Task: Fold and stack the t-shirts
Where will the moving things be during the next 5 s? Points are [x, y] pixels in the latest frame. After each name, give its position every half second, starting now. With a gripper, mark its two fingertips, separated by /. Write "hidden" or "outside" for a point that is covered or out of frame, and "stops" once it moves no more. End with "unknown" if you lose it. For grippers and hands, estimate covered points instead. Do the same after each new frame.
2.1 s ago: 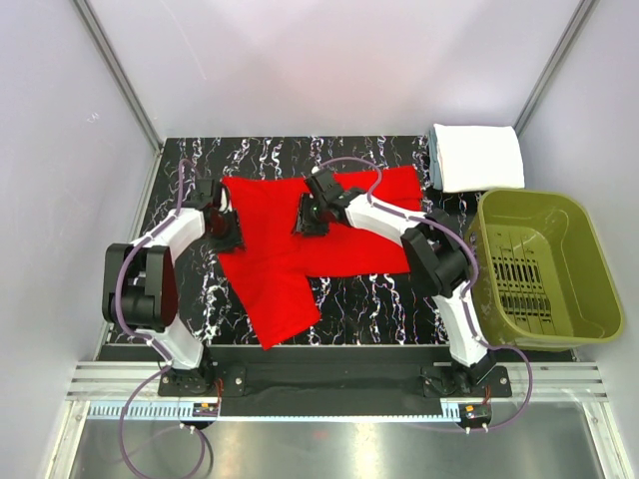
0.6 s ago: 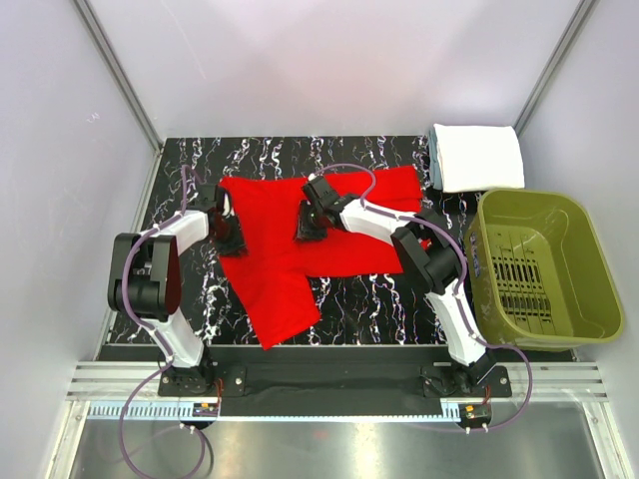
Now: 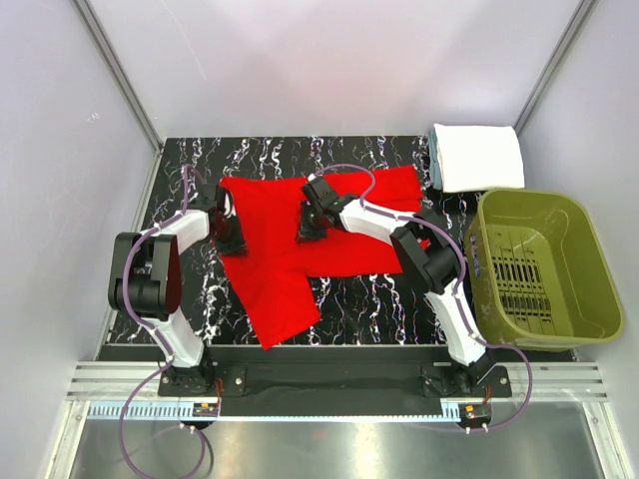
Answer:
robot's left gripper: [243, 256]/[248, 254] [246, 256]/[251, 254] [246, 251]/[251, 250] [246, 252]/[252, 250] [248, 254]/[248, 254] [245, 245]/[245, 245] [248, 252]/[248, 252] [258, 275]/[259, 275] [238, 232]/[251, 228] [232, 197]/[240, 194] [217, 202]/[225, 197]
robot's right gripper: [296, 240]/[298, 240] [297, 240]/[298, 240] [296, 240]/[298, 241] [295, 240]/[298, 240] [294, 239]/[294, 239] [296, 240]/[296, 240] [296, 226]/[296, 226] [304, 241]/[304, 241] [301, 243]/[305, 244] [338, 198]/[340, 199] [372, 192]/[375, 193]

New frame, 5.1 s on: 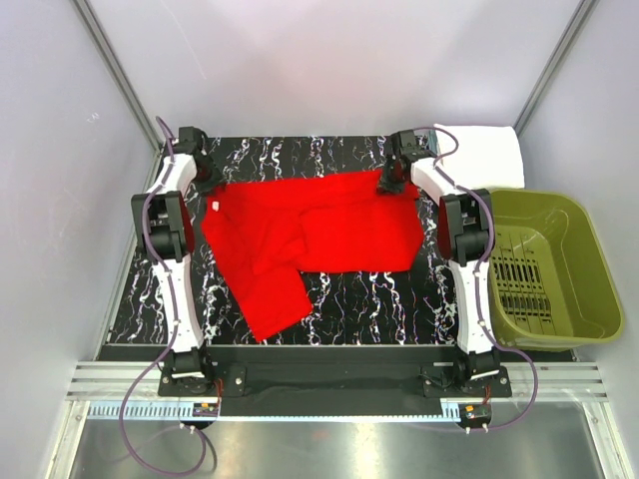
red t-shirt: [304, 237] [304, 234] [304, 230] [306, 229] [291, 229] [286, 230] [286, 230] [286, 230] [286, 229] [288, 226] [291, 223]
robot's left gripper: [214, 196]/[223, 191] [225, 180]/[234, 173] [218, 195]/[232, 187] [238, 246]/[252, 240] [213, 239]/[227, 233] [205, 238]/[223, 229] [192, 281]/[207, 266] [198, 316]/[207, 301] [205, 317]/[211, 306] [216, 299]/[216, 299] [209, 260]/[209, 260]
robot's right gripper: [378, 191]/[382, 193] [379, 186]/[388, 190] [392, 188]/[403, 193] [402, 243]/[415, 249] [391, 252]/[406, 258] [383, 254]/[398, 261] [381, 260]/[391, 265] [378, 257]/[388, 262] [377, 256]/[386, 260] [380, 259]/[384, 261] [381, 250]/[381, 250]

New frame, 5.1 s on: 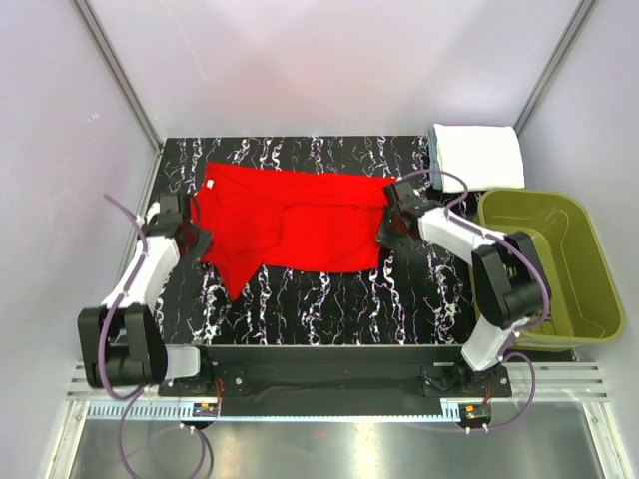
red t-shirt: [292, 222] [294, 210] [294, 203] stops
robot's left gripper: [209, 248]/[209, 248] [211, 207]/[211, 207] [210, 189]/[210, 189] [223, 186]/[223, 186] [224, 179]/[224, 179] [225, 179]/[225, 179] [225, 178]/[225, 178] [226, 178]/[226, 178] [227, 182]/[227, 182] [226, 184]/[226, 184] [222, 178]/[222, 178]
robot's right gripper: [378, 244]/[378, 244] [383, 223]/[383, 223] [384, 214]/[384, 214] [386, 208]/[393, 210] [392, 220]/[403, 223] [388, 223]/[396, 225] [374, 243]/[386, 244] [383, 231]/[383, 231] [393, 239]/[393, 239] [389, 203]/[393, 202] [403, 196]/[413, 194]

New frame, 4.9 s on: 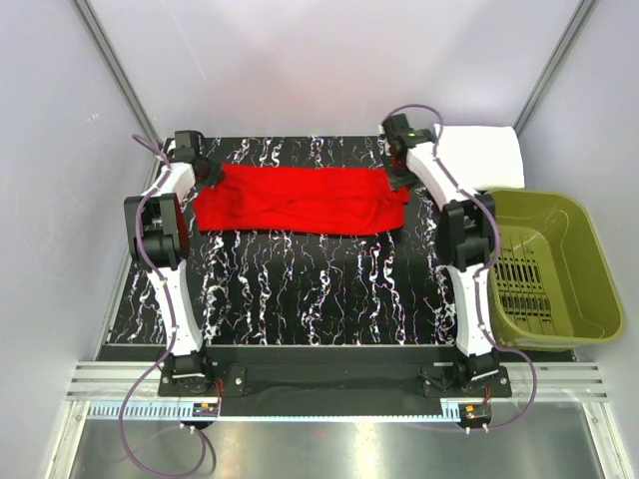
robot's left gripper: [223, 177]/[223, 177] [223, 178]/[223, 178] [223, 177]/[223, 177] [223, 177]/[223, 177] [218, 179]/[218, 179] [208, 174]/[208, 174] [211, 176]/[211, 176] [211, 184]/[211, 184] [212, 176]/[212, 176] [211, 175]/[211, 175] [208, 180]/[208, 180]
robot's right gripper: [397, 191]/[407, 188] [393, 208]/[406, 205] [383, 201]/[393, 195] [381, 206]/[391, 200] [396, 200]/[396, 200] [406, 217]/[406, 217] [409, 238]/[409, 238] [411, 241]/[411, 241] [412, 234]/[412, 234] [412, 212]/[412, 212] [409, 208]/[409, 208]

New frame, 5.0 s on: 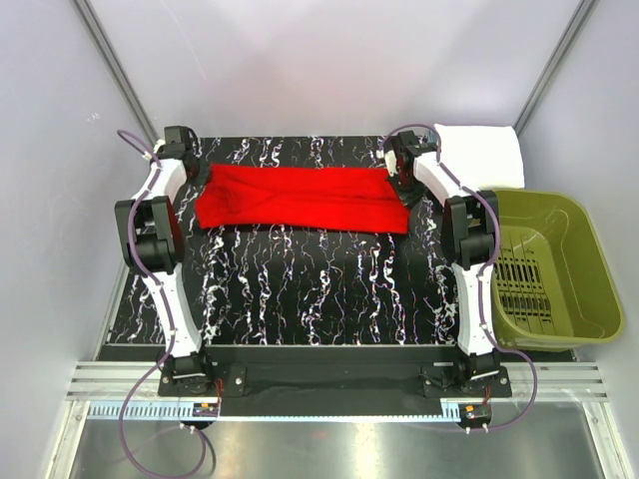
robot's left gripper: [208, 180]/[208, 180] [209, 179]/[209, 179] [211, 177]/[212, 175] [213, 174]/[217, 168] [217, 180]/[221, 174] [219, 182]/[227, 174] [221, 176]/[229, 171] [221, 169]/[228, 165] [223, 176]/[229, 172] [225, 172]/[227, 170] [226, 168]/[226, 168]
robot's right gripper: [409, 208]/[409, 208] [406, 202]/[410, 200] [404, 202]/[410, 200] [394, 201]/[404, 202] [401, 223]/[403, 224] [408, 235]/[408, 235] [411, 236]/[411, 236] [411, 235]/[411, 235] [408, 234]/[408, 234] [406, 232]/[406, 232] [412, 232]/[412, 232]

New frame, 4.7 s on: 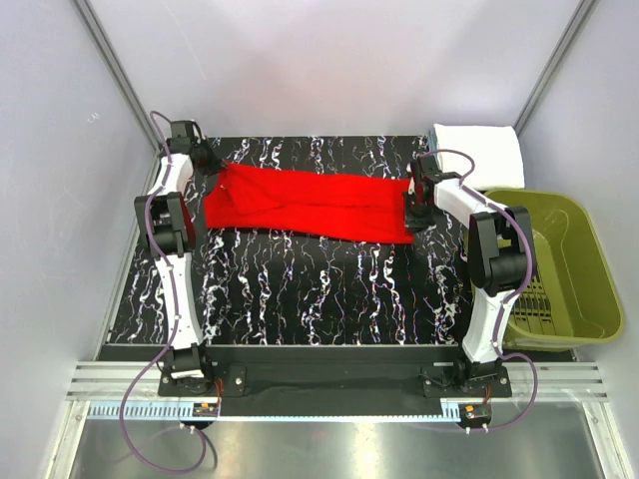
robot's left gripper: [226, 168]/[226, 168] [228, 168]/[228, 168] [229, 168]/[229, 168] [230, 166]/[233, 162] [222, 168]/[231, 159] [233, 196]/[243, 189] [238, 211]/[249, 204] [224, 211]/[239, 203] [214, 238]/[229, 226] [221, 222]/[222, 221] [212, 217]/[218, 212]
robot's right gripper: [408, 232]/[408, 232] [412, 236]/[412, 236] [413, 242]/[413, 242] [412, 244]/[416, 245] [412, 220]/[417, 221] [407, 229]/[411, 230] [410, 225]/[415, 226] [391, 225]/[398, 226] [394, 237]/[402, 238] [399, 246]/[407, 247] [402, 257]/[410, 258]

